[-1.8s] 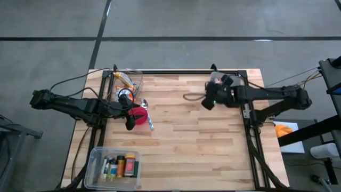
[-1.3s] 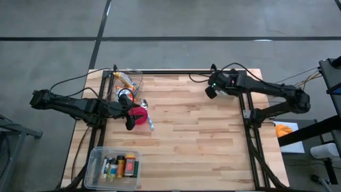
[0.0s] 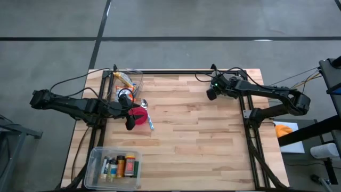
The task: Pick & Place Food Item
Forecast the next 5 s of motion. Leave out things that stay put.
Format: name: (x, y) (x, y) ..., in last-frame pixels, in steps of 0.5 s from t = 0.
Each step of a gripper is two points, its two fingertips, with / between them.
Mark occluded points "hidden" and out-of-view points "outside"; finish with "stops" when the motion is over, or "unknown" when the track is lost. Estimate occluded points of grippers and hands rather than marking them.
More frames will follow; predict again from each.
robot's right gripper: (216, 88)/(219, 86) (212, 88)/(217, 85) (207, 82)/(213, 80) (195, 92)/(198, 88) (187, 114)/(190, 108) (170, 125)/(172, 120) (152, 127)/(156, 121) (147, 126)/(151, 120) (152, 124)/(156, 119) (160, 120)/(164, 115) (153, 113)/(157, 108)

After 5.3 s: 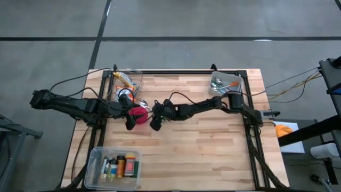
large metal spoon with blue handle: (151, 110) (151, 110) (151, 110) (151, 110) (154, 108) (159, 103) (185, 92) (212, 81) (217, 83) (222, 85) (223, 84)
robot's right gripper: (152, 116)/(155, 111) (154, 117)/(157, 112) (156, 116)/(157, 115) (156, 116)/(157, 116) (158, 115)/(158, 115) (163, 108)/(164, 107) (190, 98)/(190, 97) (222, 85)/(223, 84) (236, 85)/(237, 84) (231, 85)/(232, 85) (230, 86)/(230, 85)

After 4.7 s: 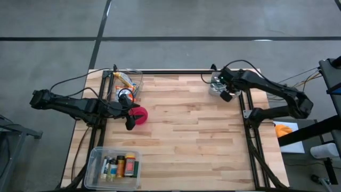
robot's right gripper: (231, 87)/(231, 86) (229, 84)/(229, 83) (226, 87)/(227, 86) (227, 89)/(227, 88) (226, 88)/(228, 85) (225, 86)/(229, 82) (226, 77)/(231, 73) (213, 73)/(216, 69) (201, 88)/(201, 82) (202, 97)/(202, 97) (214, 102)/(214, 102)

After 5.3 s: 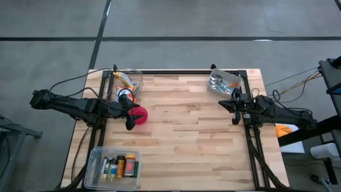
robot's left gripper: (140, 106)/(143, 115) (140, 106)/(143, 115) (140, 106)/(143, 115) (140, 106)/(143, 115) (141, 105)/(144, 115) (134, 102)/(136, 112) (135, 110)/(134, 120) stops
robot's right gripper: (218, 102)/(218, 102) (215, 109)/(215, 109) stops

